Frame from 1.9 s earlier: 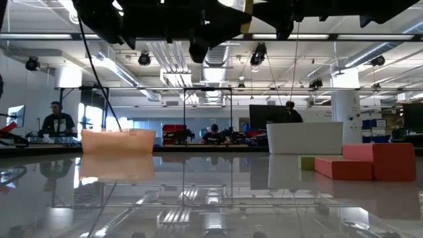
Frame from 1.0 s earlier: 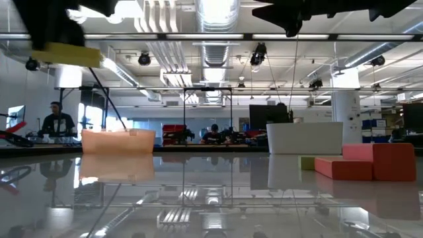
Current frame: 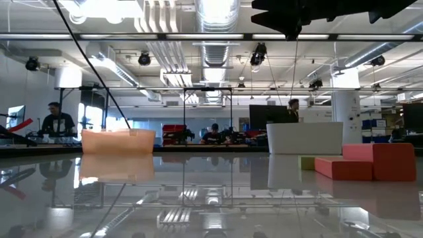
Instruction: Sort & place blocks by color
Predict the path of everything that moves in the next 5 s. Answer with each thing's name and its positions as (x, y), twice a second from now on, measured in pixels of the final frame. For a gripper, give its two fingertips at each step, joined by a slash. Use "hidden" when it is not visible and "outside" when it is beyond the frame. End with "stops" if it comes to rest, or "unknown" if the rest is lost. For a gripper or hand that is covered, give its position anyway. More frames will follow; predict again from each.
green block: (319, 163) (319, 163) (319, 163) (319, 163) (319, 163) (319, 163) (319, 162) (321, 161) (322, 161) (321, 161) (305, 145)
robot's left gripper: outside outside (116, 91)/(107, 82) (205, 43)/(201, 43) (209, 37)/(209, 38) (194, 38)/(195, 40) (184, 21)/(185, 22) (185, 24)/(185, 26) stops
robot's right gripper: (251, 6)/(250, 19) (252, 13)/(251, 27) (267, 36)/(266, 51) (304, 73)/(302, 83) (339, 107)/(331, 111) (315, 138)/(306, 141) (306, 162)/(301, 159) (302, 146)/(302, 146) (311, 146)/(320, 150) (314, 174)/(322, 170) (299, 160)/(302, 158)

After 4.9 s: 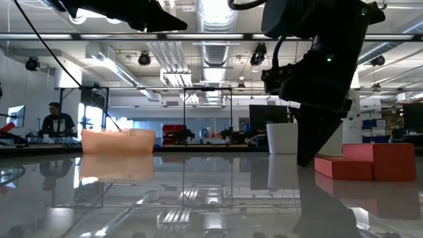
green block: (317, 160) (257, 84) (231, 31) (231, 14) (233, 9) (233, 4) (234, 5) (199, 61) (153, 96) (131, 124) hidden
robot's left gripper: (184, 25)/(185, 26) (187, 20)/(186, 16) (195, 28)/(195, 17) (224, 25)/(222, 11) (230, 27)/(232, 10) (233, 17)/(235, 3) (234, 14)/(235, 7) (209, 69)/(213, 66) (133, 100)/(138, 102) (125, 122)/(129, 123) (124, 128)/(130, 129)
robot's right gripper: (302, 165)/(306, 163) (242, 95)/(244, 96) outside/(222, 7) outside/(222, 5) outside/(222, 1) outside outside outside/(234, 14) (236, 7)/(240, 21) (236, 18)/(241, 30) (236, 20)/(241, 32)

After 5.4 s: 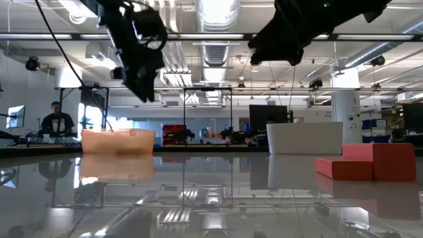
thick red block: (379, 162) (379, 162) (379, 162) (379, 162) (381, 162) (376, 157) (295, 93) hidden hidden hidden hidden
robot's left gripper: (144, 102)/(150, 101) (168, 63)/(173, 61) (177, 45)/(182, 41) (176, 50)/(180, 46) (176, 48)/(180, 45) (177, 45)/(181, 41) (182, 37)/(186, 33) (183, 37)/(187, 32) (183, 36)/(187, 32) (183, 36)/(187, 32) (183, 40)/(188, 35)
robot's right gripper: (247, 45)/(250, 57) (305, 45)/(293, 57) (376, 89)/(332, 91) (393, 144)/(338, 138) (392, 157)/(350, 152) (385, 149)/(358, 147) (312, 92)/(304, 90) (303, 107)/(302, 107) (303, 134)/(304, 134) (302, 132)/(303, 131) (279, 95)/(281, 98)

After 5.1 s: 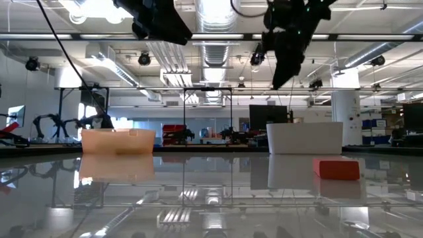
flat red block: (336, 168) (336, 168) (336, 168) (336, 168) (335, 168) (333, 168) (326, 168) (321, 168) (311, 155) (270, 113) (276, 116)
robot's left gripper: (185, 41)/(189, 36) (188, 40)/(192, 34) (187, 39)/(192, 33) (188, 38)/(192, 32) (190, 35)/(194, 29) stops
robot's right gripper: (274, 86)/(275, 90) (273, 63)/(267, 70) (317, 100)/(308, 104) (329, 80)/(314, 84) (360, 121)/(314, 120) (352, 169)/(302, 162) (349, 181)/(301, 177) (334, 180)/(309, 178) (319, 161)/(300, 160) (256, 111)/(255, 110) (277, 121)/(279, 120)

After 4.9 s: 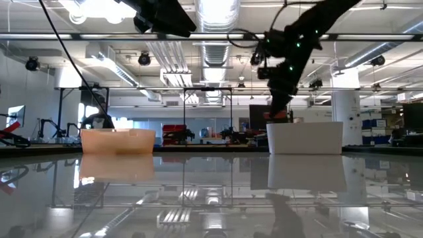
robot's left gripper: (189, 34)/(193, 29) (189, 33)/(193, 29) (189, 33)/(193, 29) (173, 31)/(172, 29) (131, 32)/(125, 28) (106, 36)/(99, 31) (103, 44)/(95, 39) (105, 48)/(98, 42) (107, 56)/(100, 51) (108, 62)/(101, 58) (109, 68)/(102, 64)
robot's right gripper: (269, 116)/(271, 115) (294, 135)/(296, 134) (294, 138)/(297, 137) (279, 100)/(283, 100) (290, 55)/(288, 56) (318, 57)/(317, 58) (335, 48)/(333, 48) (334, 64)/(332, 66) stops

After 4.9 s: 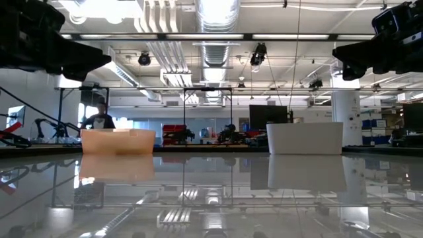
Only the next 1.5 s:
robot's left gripper: (109, 66)/(102, 63) (109, 72)/(102, 69) (110, 76)/(102, 73) (110, 75)/(102, 73)

